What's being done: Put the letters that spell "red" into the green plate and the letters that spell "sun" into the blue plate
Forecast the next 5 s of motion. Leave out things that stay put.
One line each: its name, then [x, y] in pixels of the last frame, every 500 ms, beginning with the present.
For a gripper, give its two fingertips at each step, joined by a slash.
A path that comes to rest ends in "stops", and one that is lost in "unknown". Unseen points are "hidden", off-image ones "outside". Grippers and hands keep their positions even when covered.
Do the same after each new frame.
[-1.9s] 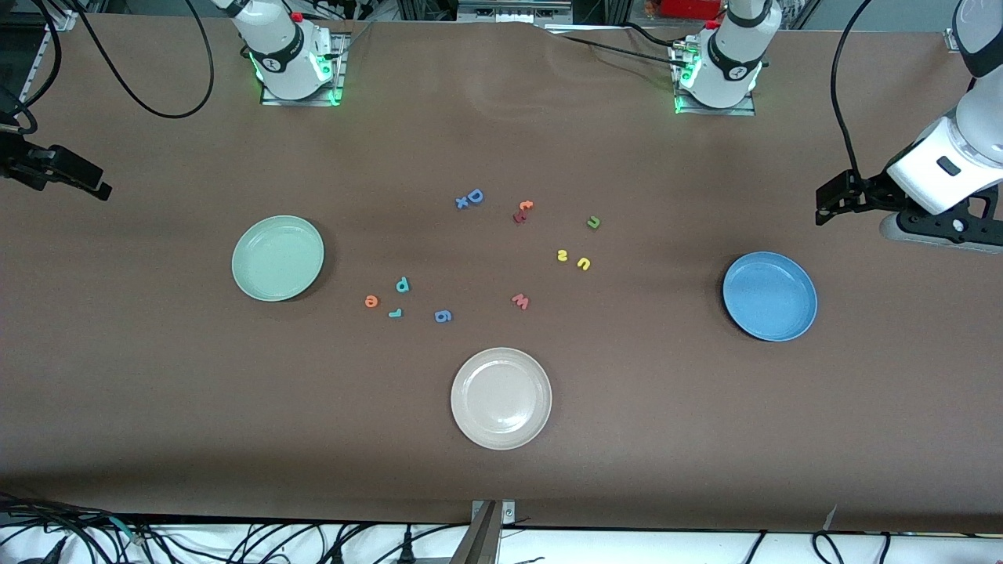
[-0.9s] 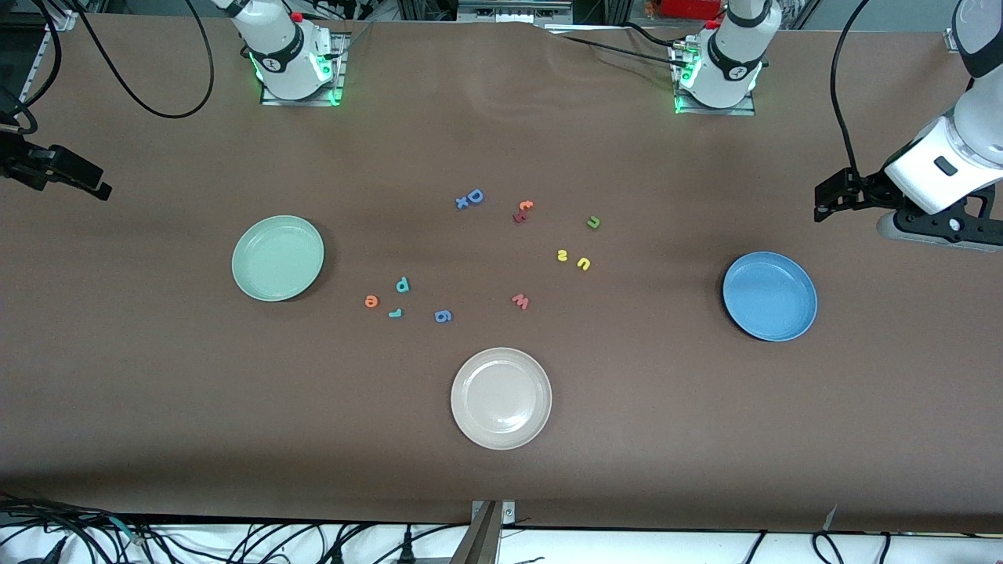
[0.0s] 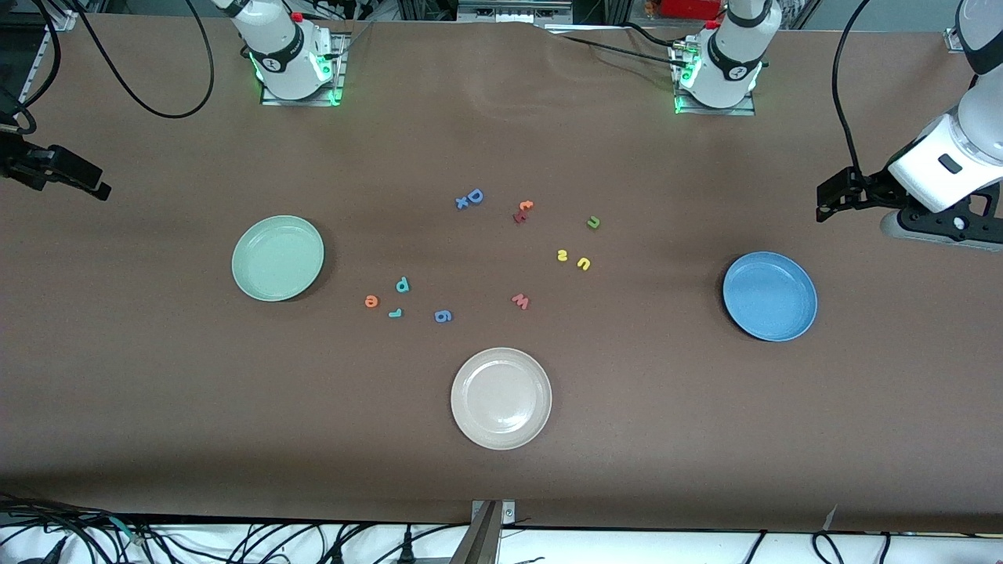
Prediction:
robot's right gripper: [46, 185]/[105, 194] [46, 185]/[105, 194] [46, 185]/[105, 194] [46, 185]/[105, 194] [46, 185]/[105, 194] [46, 185]/[105, 194] [46, 185]/[105, 194] [46, 185]/[105, 194] [46, 185]/[105, 194] [53, 177]/[111, 186] [86, 174]/[142, 181]

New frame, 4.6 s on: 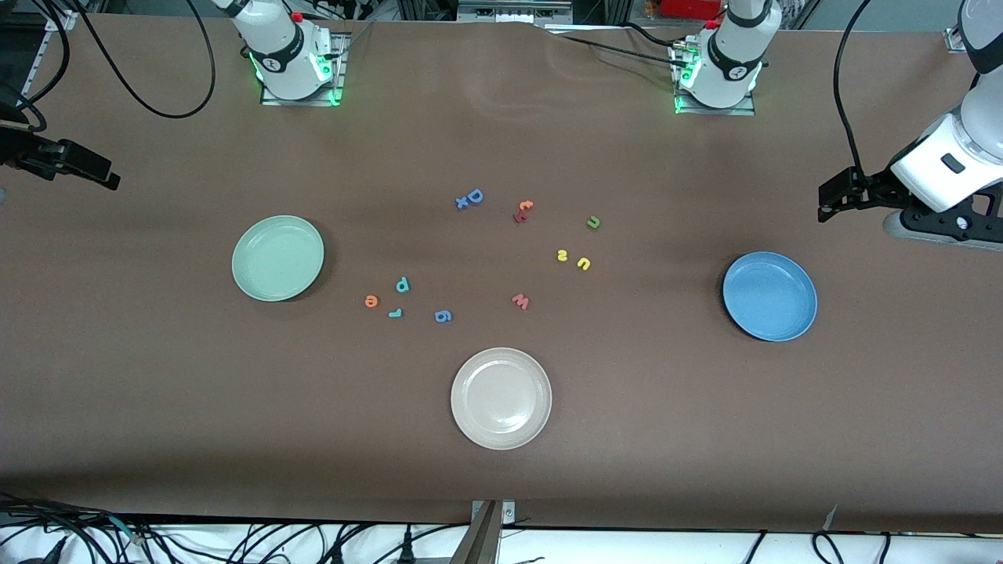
robot's left gripper: [821, 216]/[883, 225] [821, 216]/[883, 225] [821, 216]/[883, 225] [850, 216]/[914, 223] [821, 227]/[883, 236] [752, 228]/[804, 241] [680, 257]/[723, 268] [641, 278]/[685, 291] [600, 256]/[640, 272] [588, 251]/[626, 267] [576, 254]/[610, 268]
robot's right gripper: [57, 175]/[115, 184] [110, 178]/[166, 182] [229, 239]/[280, 240] [326, 289]/[371, 295] [368, 288]/[406, 295] [384, 284]/[407, 289] [387, 286]/[410, 290] [393, 286]/[409, 289] [388, 289]/[400, 291] [323, 277]/[337, 279] [293, 256]/[307, 257]

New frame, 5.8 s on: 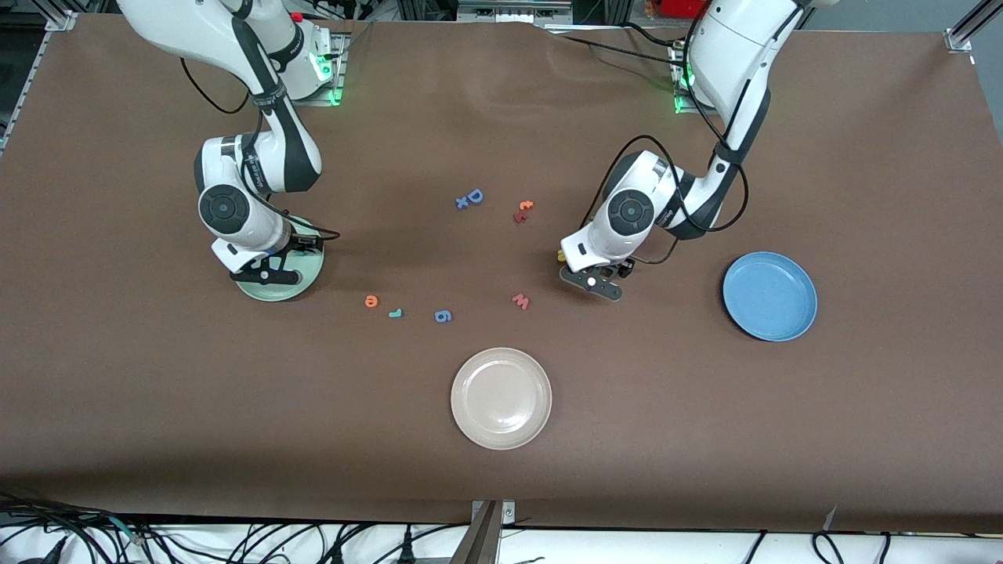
robot's left gripper: [575, 257]/[606, 270] [570, 255]/[600, 268] [574, 259]/[591, 267] [584, 267]/[596, 272] [655, 279]/[669, 285] [717, 284]/[731, 289] [745, 284]/[759, 288] [738, 283]/[767, 293] [697, 261]/[730, 270] [637, 238]/[671, 244] [594, 224]/[630, 233]
robot's right gripper: [277, 247]/[310, 249] [286, 268]/[329, 274] [344, 295]/[369, 300] [358, 305]/[381, 311] [358, 302]/[381, 308] [365, 304]/[377, 306] [330, 300]/[343, 301] [272, 276]/[286, 275] [265, 252]/[279, 252] [251, 261]/[288, 260] [305, 278]/[342, 284]

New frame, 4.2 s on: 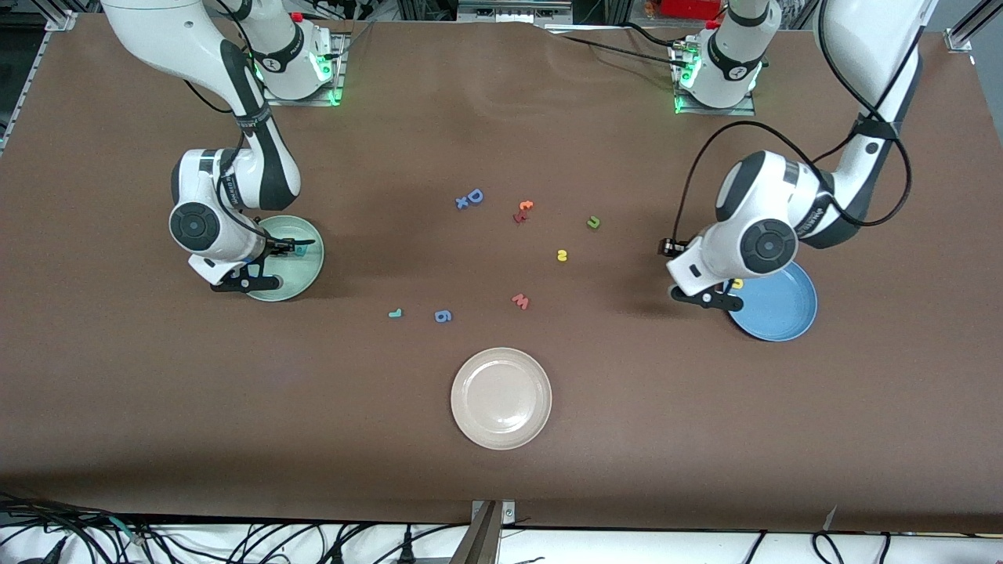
robot's left gripper: [667, 250]/[700, 256] [609, 224]/[644, 230] [588, 228]/[625, 242] [590, 219]/[628, 236] [584, 216]/[619, 233] [582, 211]/[616, 228] [578, 205]/[611, 223] [579, 208]/[610, 225] [580, 212]/[608, 227] [583, 214]/[604, 226] [584, 216]/[599, 224]
robot's right gripper: [261, 252]/[282, 251] [271, 269]/[309, 271] [343, 291]/[378, 301] [368, 308]/[399, 320] [379, 309]/[403, 317] [389, 312]/[401, 316] [391, 314]/[396, 316] [386, 315]/[400, 319] [381, 317]/[399, 323] [379, 322]/[396, 328] [389, 326]/[397, 328]

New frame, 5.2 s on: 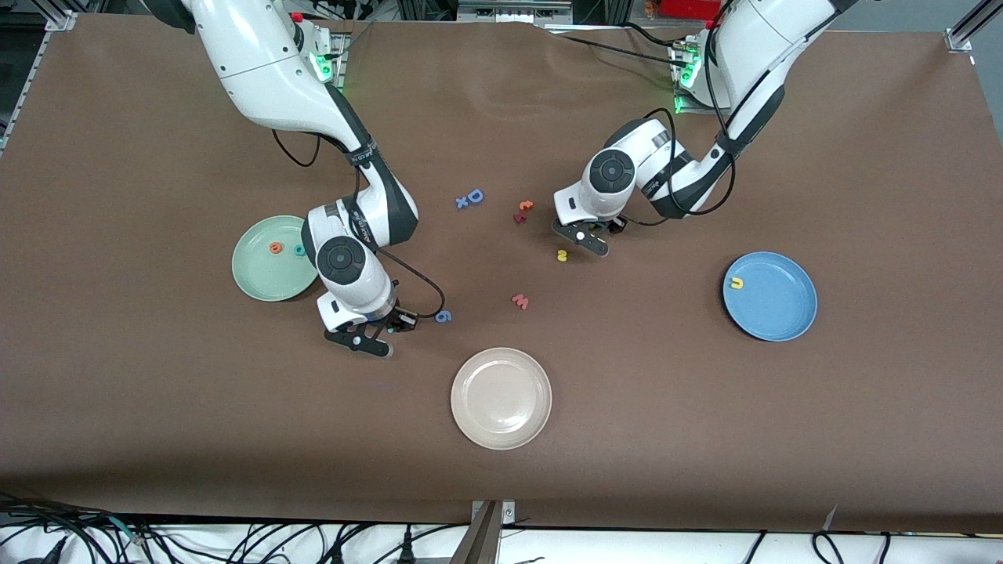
robot's left gripper: [586, 217]/[598, 223] [587, 218]/[599, 225] [625, 239]/[636, 244] [713, 268]/[723, 274] [745, 276]/[756, 282] [755, 281]/[773, 290] [735, 275]/[767, 290] [658, 263]/[692, 274] [600, 248]/[635, 249] [590, 249]/[625, 248] [590, 251]/[624, 249]
robot's right gripper: [390, 326]/[396, 328] [369, 321]/[377, 323] [287, 289]/[296, 289] [270, 266]/[278, 266] [257, 270]/[284, 271] [221, 265]/[267, 265] [144, 229]/[201, 229] [62, 172]/[122, 176] [65, 188]/[125, 193] stops

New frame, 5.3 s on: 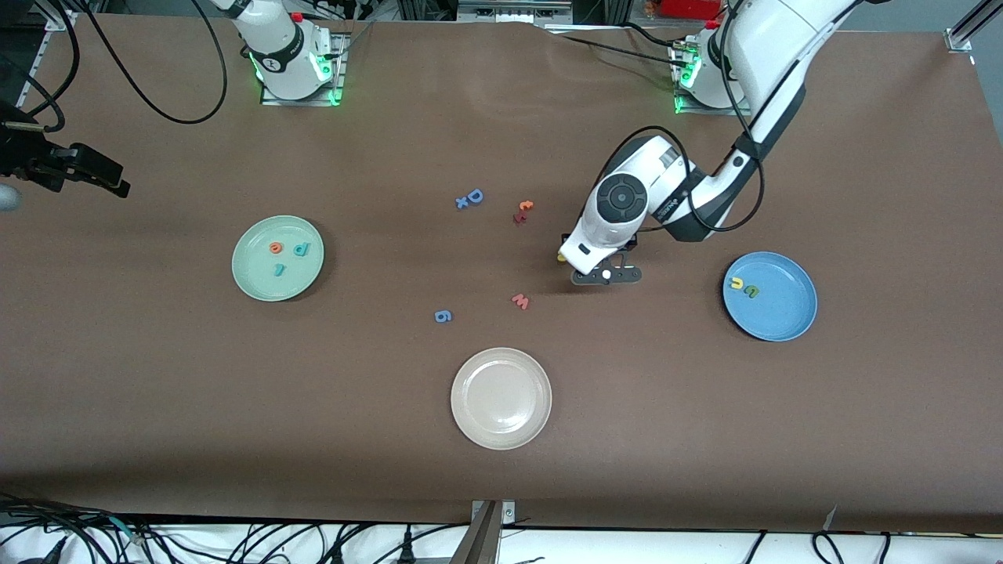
robot's left gripper: [574, 250]/[608, 248] [560, 259]/[593, 258] [545, 259]/[577, 259] [547, 259]/[579, 259] [545, 256]/[576, 256] [547, 252]/[577, 254] [555, 251]/[567, 252] [580, 267]/[592, 269] [659, 286]/[672, 289] [744, 285]/[756, 290] [768, 280]/[779, 287]

